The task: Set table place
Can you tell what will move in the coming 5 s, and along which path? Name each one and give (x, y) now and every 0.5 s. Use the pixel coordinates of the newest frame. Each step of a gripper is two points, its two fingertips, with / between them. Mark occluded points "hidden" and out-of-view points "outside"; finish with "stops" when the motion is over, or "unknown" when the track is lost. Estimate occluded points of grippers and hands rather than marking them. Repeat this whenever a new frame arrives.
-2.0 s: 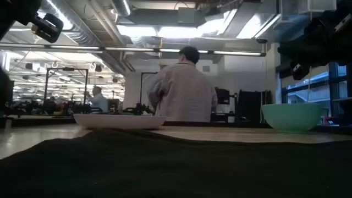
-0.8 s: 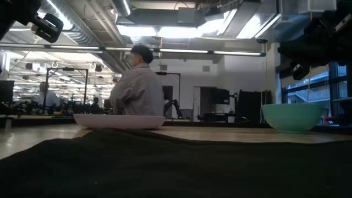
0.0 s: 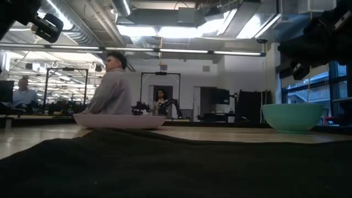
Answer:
pink plate: (119, 121) (119, 121) (119, 121) (119, 121) (119, 121) (119, 121) (119, 121) (118, 121) (118, 121) (147, 94) (162, 99)
robot's left gripper: outside (87, 15)/(85, 9) outside outside (144, 46)/(149, 32) (155, 88)/(161, 82) (148, 109)/(155, 107) (146, 115)/(153, 114) (142, 128)/(147, 128) (165, 84)/(165, 84) (189, 81)/(189, 81)
robot's right gripper: (281, 39)/(278, 43) (273, 30)/(272, 34) (287, 4)/(285, 8) outside outside outside outside outside outside outside outside

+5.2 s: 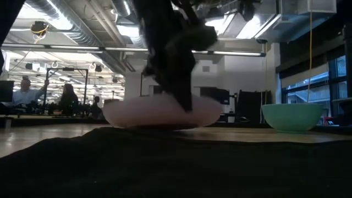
pink plate: (162, 112) (170, 123) (178, 126) stops
teal bowl: (292, 117) (292, 117) (292, 117) (292, 117) (292, 117) (292, 117) (292, 117) (274, 105) (245, 85) (215, 65) (196, 84)
robot's left gripper: (188, 112)/(188, 112) (217, 123)/(228, 119) (244, 97)/(263, 80) (242, 55)/(255, 36) (239, 16)/outside outside outside outside outside outside outside
robot's right gripper: outside outside/(245, 3) (283, 40)/(282, 42) (316, 73)/(313, 74) (292, 83)/(294, 82) (289, 96)/(292, 95) (288, 110)/(290, 107) (288, 114)/(288, 114) (259, 59)/(259, 59) (218, 45)/(218, 45) (200, 80)/(200, 80)

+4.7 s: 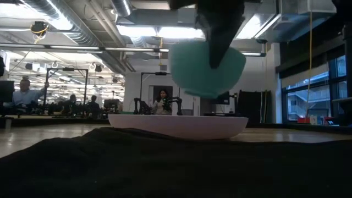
teal bowl: (207, 68) (189, 94) (186, 101) (184, 103) stops
robot's left gripper: outside outside outside outside outside outside outside outside outside outside (13, 67)/(14, 67)
robot's right gripper: (213, 61)/(213, 61) (195, 91)/(195, 91) (190, 101)/(190, 100) (187, 102)/(185, 101) (200, 38)/(198, 41) outside outside outside outside outside outside

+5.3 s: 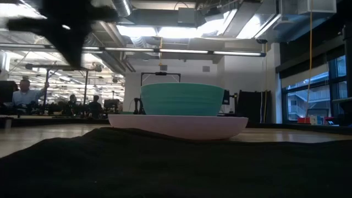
metal fork: (65, 67) (70, 92) (75, 116) (78, 131) stops
robot's left gripper: (78, 71)/(79, 71) (100, 110)/(101, 109) (91, 124)/(93, 124) (88, 133)/(95, 132) (94, 106)/(104, 103) (112, 55)/(118, 50) (112, 45)/(118, 38) (111, 43)/(116, 38) (113, 41)/(119, 34) (117, 37)/(121, 32) (117, 37)/(121, 32)

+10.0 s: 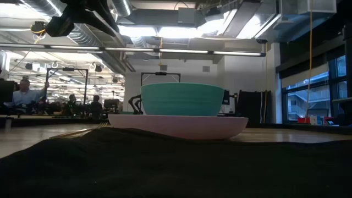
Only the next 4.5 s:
metal spoon: hidden hidden hidden (322, 53) (287, 31) (243, 37) (227, 53) (219, 68) (213, 78) (208, 87)
robot's right gripper: outside outside outside (341, 49)/(341, 49) (274, 33)/(274, 33) (237, 37)/(237, 37) (224, 55)/(224, 55) (208, 65)/(208, 65) (205, 80)/(205, 80) (197, 82)/(197, 82)

